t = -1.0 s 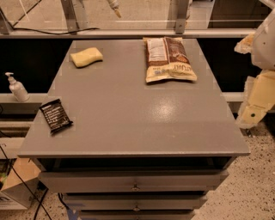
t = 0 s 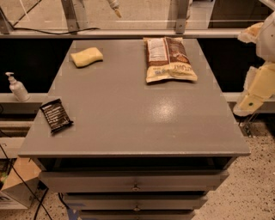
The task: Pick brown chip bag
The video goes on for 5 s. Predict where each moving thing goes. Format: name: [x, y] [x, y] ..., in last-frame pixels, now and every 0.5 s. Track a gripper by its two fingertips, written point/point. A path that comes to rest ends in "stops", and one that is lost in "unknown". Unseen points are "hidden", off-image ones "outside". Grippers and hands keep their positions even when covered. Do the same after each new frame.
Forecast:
brown chip bag: [168, 60] [168, 60] [168, 60] [168, 60] [168, 60] [168, 60] [168, 60] [167, 60] [165, 59] [161, 56] [158, 53]
robot gripper: [236, 113]/[238, 37] [221, 95]/[229, 26] [220, 95]/[228, 26] [204, 91]/[218, 34] [188, 87]/[208, 41] [175, 83]/[200, 47] [169, 80]/[197, 50] [167, 79]/[191, 55] [166, 75]/[180, 61] [165, 67]/[171, 60] [166, 56]/[169, 52]

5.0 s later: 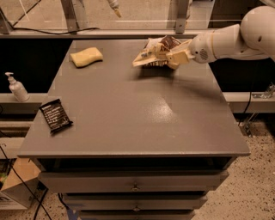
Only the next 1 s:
brown chip bag: [158, 53] [156, 49] [155, 38]
robot gripper: [166, 56]/[169, 52] [163, 45]/[166, 40] [162, 18]/[166, 13]

